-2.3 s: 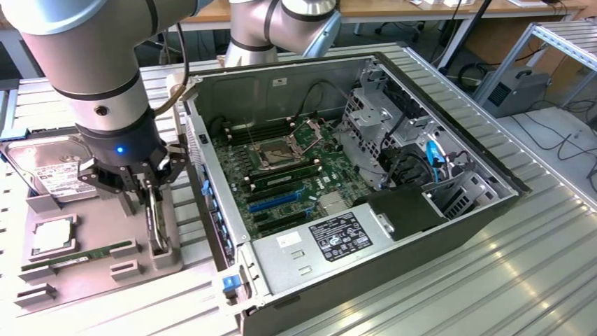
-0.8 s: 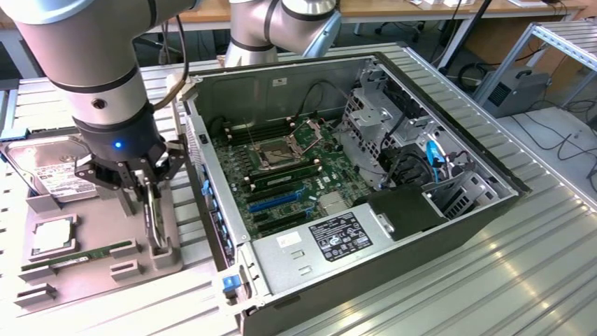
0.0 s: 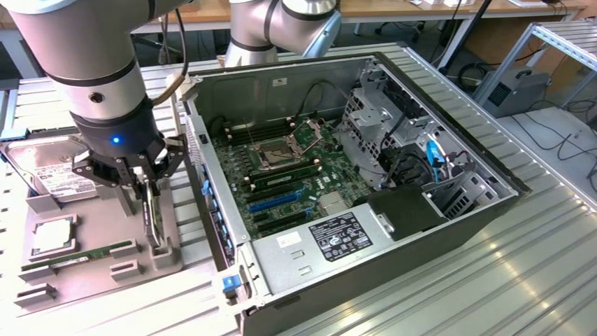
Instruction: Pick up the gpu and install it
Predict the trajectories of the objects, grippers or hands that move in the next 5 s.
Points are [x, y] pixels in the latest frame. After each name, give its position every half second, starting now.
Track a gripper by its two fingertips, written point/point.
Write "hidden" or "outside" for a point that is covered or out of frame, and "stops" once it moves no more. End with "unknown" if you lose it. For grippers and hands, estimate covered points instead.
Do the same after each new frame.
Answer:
graphics card: [153, 210] [153, 209] [152, 208] [152, 207] [151, 206] [151, 205] [150, 203] [149, 202] [149, 200] stops
gripper: [156, 192]/[143, 194] [155, 190]/[143, 193] [155, 189]/[142, 191] [154, 187]/[142, 190] [154, 186]/[141, 189] [154, 185]/[141, 188] [153, 184]/[140, 186] [153, 182]/[139, 184] [152, 180]/[139, 182] stops

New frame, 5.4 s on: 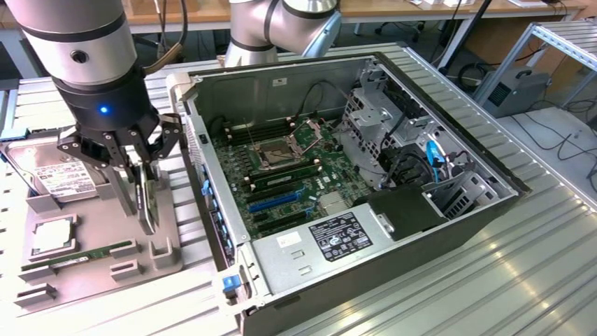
graphics card: [146, 195] [146, 193] [145, 191] [144, 189] [143, 187] [143, 185] [142, 183] [141, 181] [140, 178] stops
gripper: [150, 175]/[137, 177] [149, 172]/[136, 175] [149, 170]/[135, 173] [148, 168]/[134, 171] [147, 166]/[133, 169] [146, 164]/[132, 166] [146, 162]/[131, 164] [145, 159]/[130, 162] [144, 157]/[130, 160] [143, 155]/[129, 157] [142, 153]/[128, 155]

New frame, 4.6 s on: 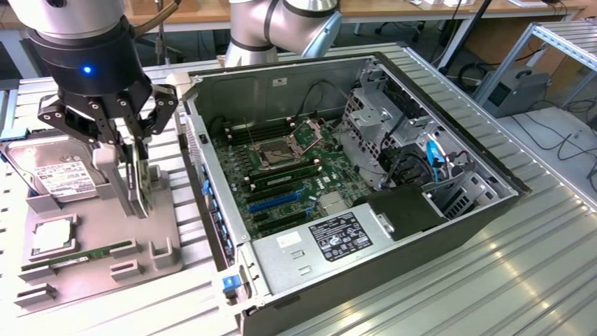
graphics card: [139, 175] [138, 173] [137, 171] [136, 169] [135, 167] [134, 164] [133, 161] [133, 159] [132, 157] stops
gripper: [143, 154]/[128, 157] [142, 152]/[127, 154] [141, 150]/[127, 152] [141, 147]/[126, 150] [140, 145]/[125, 147] [139, 142]/[124, 145] [138, 139]/[122, 142] [137, 137]/[121, 139] [136, 135]/[120, 137] [136, 132]/[120, 135] [135, 130]/[119, 132]

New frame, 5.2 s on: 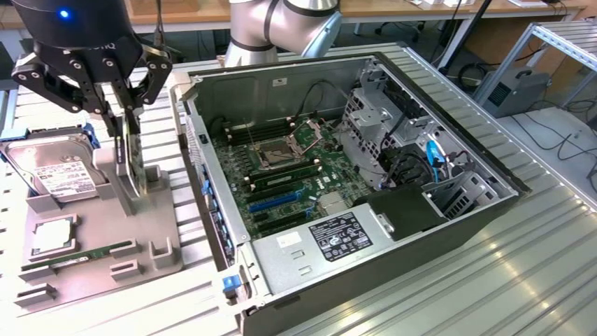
graphics card: [131, 152] [130, 150] [129, 148] [128, 146] [127, 144] [125, 141] [124, 139] [123, 137] [122, 135] stops
gripper: [134, 129]/[118, 131] [133, 126]/[117, 128] [132, 123]/[116, 125] [131, 120]/[115, 123] [131, 118]/[114, 120] [130, 116]/[113, 118] [129, 113]/[112, 115] [128, 110]/[111, 112] [127, 108]/[110, 110] [126, 105]/[109, 107] [125, 103]/[108, 105]

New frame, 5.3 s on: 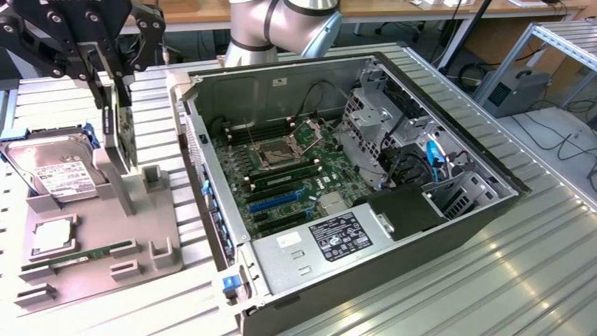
graphics card: [120, 130] [119, 128] [118, 126] [118, 123] [116, 121] [115, 120] [115, 118] [114, 117] [115, 117] [118, 118] [121, 118]
gripper: [125, 101]/[107, 103] [124, 98]/[106, 100] [123, 96]/[105, 98] [122, 94]/[104, 96] [122, 92]/[103, 93] [121, 89]/[102, 91] [120, 87]/[101, 89] [120, 86]/[101, 87] [120, 86]/[101, 88] [122, 87]/[103, 89] [126, 88]/[107, 90]

